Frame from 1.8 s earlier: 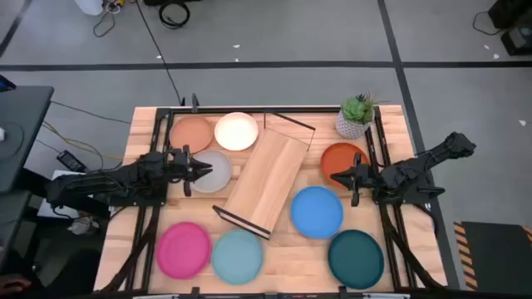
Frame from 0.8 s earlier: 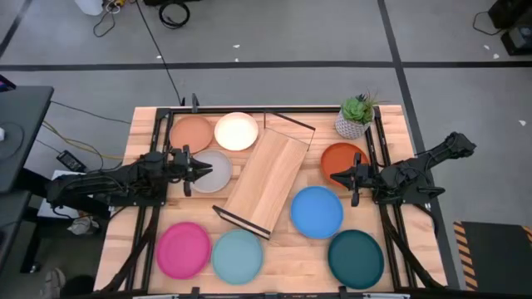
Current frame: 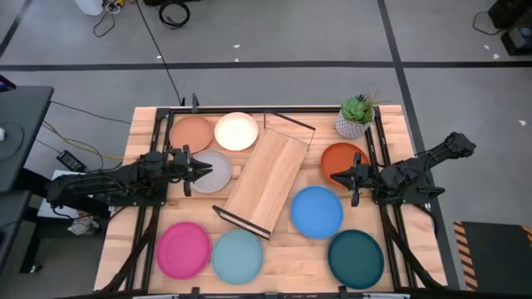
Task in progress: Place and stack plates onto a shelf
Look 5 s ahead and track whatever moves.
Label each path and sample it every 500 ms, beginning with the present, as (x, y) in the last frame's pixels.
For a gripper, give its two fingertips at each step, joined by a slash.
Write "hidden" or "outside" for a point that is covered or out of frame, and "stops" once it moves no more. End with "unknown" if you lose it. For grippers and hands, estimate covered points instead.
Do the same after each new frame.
burnt orange plate: (344, 165) (344, 165) (344, 165) (344, 165) (344, 165) (345, 165) (343, 161) (336, 158) (313, 167) (286, 153) (282, 150)
robot's left gripper: (212, 166)/(213, 170) (212, 165)/(212, 169) (207, 185)/(205, 189) (205, 169)/(204, 174) (205, 163)/(204, 166) stops
robot's right gripper: (330, 176)/(330, 176) (330, 176)/(330, 176) (332, 167)/(332, 166) (332, 155)/(332, 155) (322, 166)/(324, 163) (321, 172)/(324, 168) (322, 176)/(325, 172) (328, 173)/(328, 173) (311, 188)/(311, 188) (286, 179)/(286, 179) (287, 177)/(286, 171)

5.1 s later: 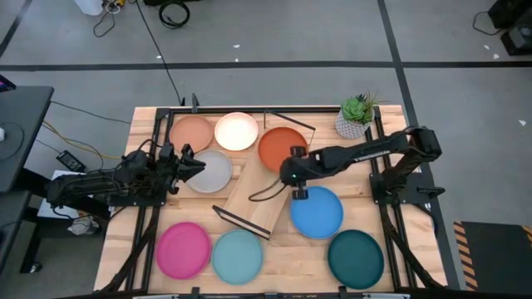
bright blue plate: (317, 212) (317, 212) (319, 209) (327, 198) (306, 179) (289, 161) (282, 147) stops
robot's right gripper: (288, 180)/(288, 173) (301, 234)/(300, 226) (306, 239)/(307, 228) (326, 224)/(326, 224) (320, 209)/(320, 209) (295, 182)/(295, 182) (288, 170)/(288, 169) (291, 178)/(291, 175) (322, 229)/(321, 225) (338, 238)/(335, 227) (341, 237)/(339, 231)

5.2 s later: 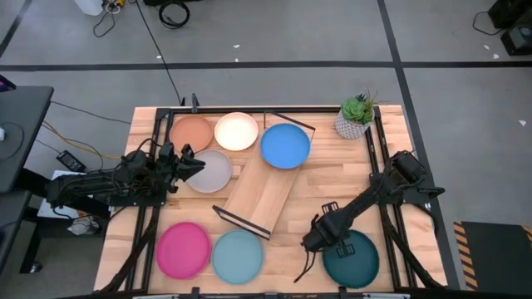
dark teal plate: (351, 258) (332, 216) (301, 170) (295, 163) (289, 156) (285, 151) (286, 149) stops
robot's right gripper: (340, 232)/(340, 231) (323, 192)/(323, 192) (295, 146)/(295, 146) (283, 120)/(283, 120) (277, 126)/(277, 126) (265, 136)/(265, 136) (267, 137)/(265, 136) (266, 134)/(260, 129) (275, 155)/(274, 149) (279, 173)/(280, 168) (288, 191)/(288, 186)

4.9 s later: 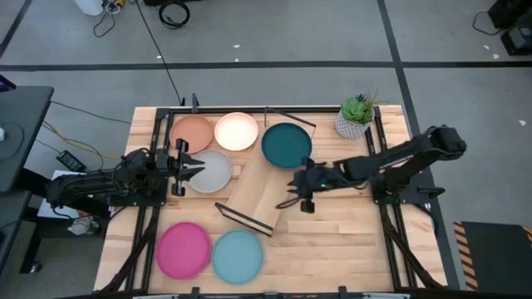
cream plate: (236, 131) (236, 131) (236, 131) (236, 131) (236, 131) (236, 131) (236, 130) (235, 129) (240, 148) (241, 161) (253, 176)
robot's left gripper: (205, 163)/(205, 167) (200, 157)/(200, 161) (213, 145)/(214, 148) (218, 148)/(220, 151) (224, 144)/(226, 148) (229, 145)/(230, 153) (228, 153)/(228, 153) (230, 149)/(230, 150) (228, 178)/(228, 179) (219, 177)/(219, 177) (228, 187)/(228, 187)
robot's right gripper: (288, 190)/(288, 185) (292, 190)/(292, 185) (296, 190)/(296, 185) (296, 192)/(296, 187) (297, 195)/(298, 190) stops

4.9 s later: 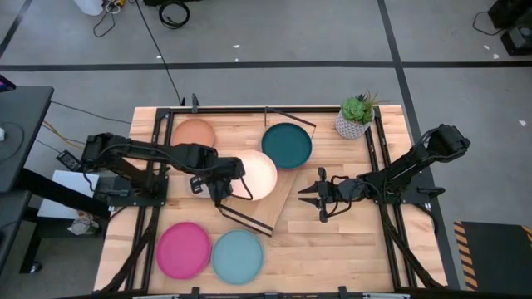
cream plate: (252, 174) (256, 182) (260, 189) (263, 194) (263, 194) (263, 194) (263, 194) (263, 194) (263, 194) (263, 194) hidden
peach plate: (194, 138) (193, 138) (192, 138) (191, 138) (191, 137) (191, 138) (197, 142) (217, 157) (238, 176) (258, 194) (263, 192)
robot's left gripper: (228, 182)/(227, 183) (236, 192)/(235, 192) (234, 185)/(227, 189) (218, 136)/(220, 140) (208, 134)/(214, 140) (209, 141)/(212, 145) (211, 151)/(211, 151) (208, 167)/(207, 167) (218, 184)/(218, 184) (233, 193)/(232, 193) (242, 194)/(236, 196)

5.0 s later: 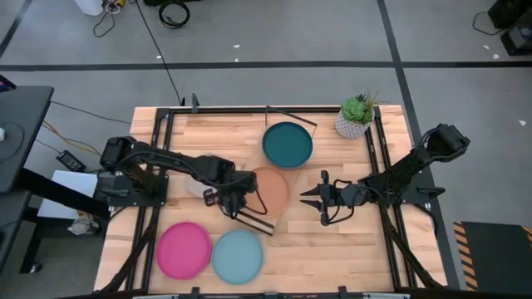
grey plate: (208, 175) (208, 175) (208, 175) (208, 175) (208, 175) (208, 175) (208, 175) (208, 175) (211, 173) (229, 160) (250, 165)
robot's left gripper: (242, 194)/(236, 196) (227, 178)/(223, 184) (225, 181)/(222, 184) (197, 184)/(197, 184) (193, 191)/(193, 193) (200, 186)/(198, 194) (204, 166)/(204, 172) (204, 151)/(205, 158) (205, 156)/(205, 158) (210, 131)/(210, 131) (251, 142)/(251, 142)

